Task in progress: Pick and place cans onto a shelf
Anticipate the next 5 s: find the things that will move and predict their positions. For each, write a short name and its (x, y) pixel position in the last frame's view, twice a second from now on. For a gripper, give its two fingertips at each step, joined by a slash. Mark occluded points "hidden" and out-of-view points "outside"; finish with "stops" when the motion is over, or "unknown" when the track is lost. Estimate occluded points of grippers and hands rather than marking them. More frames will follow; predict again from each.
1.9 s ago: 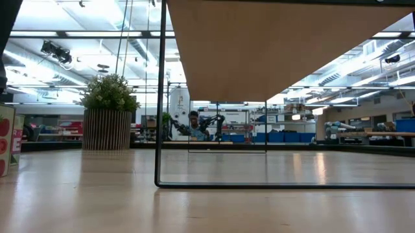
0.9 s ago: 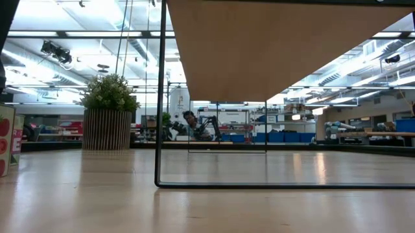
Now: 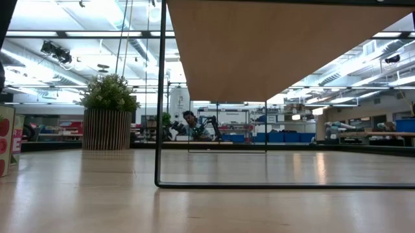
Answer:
green can with pink label: (8, 140) (8, 140) (8, 140) (8, 140) (8, 140) (8, 140) (8, 140) (9, 140) (11, 140) (30, 123) (89, 57)
left gripper: outside outside outside outside outside (32, 45)/(38, 45) (6, 70)/(10, 77) (0, 102)/(4, 108) (0, 125)/(10, 128) (20, 117)/(31, 119) (94, 55)/(89, 60)

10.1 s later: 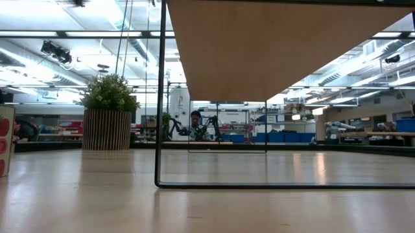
red and cream tomato can: (3, 140) (3, 140) (3, 140) (3, 140) (4, 141) (27, 125) (126, 39) hidden hidden hidden hidden
left gripper: outside outside outside outside (0, 138)/(8, 135) (19, 123)/(34, 121) (112, 38)/(134, 41) outside outside outside outside

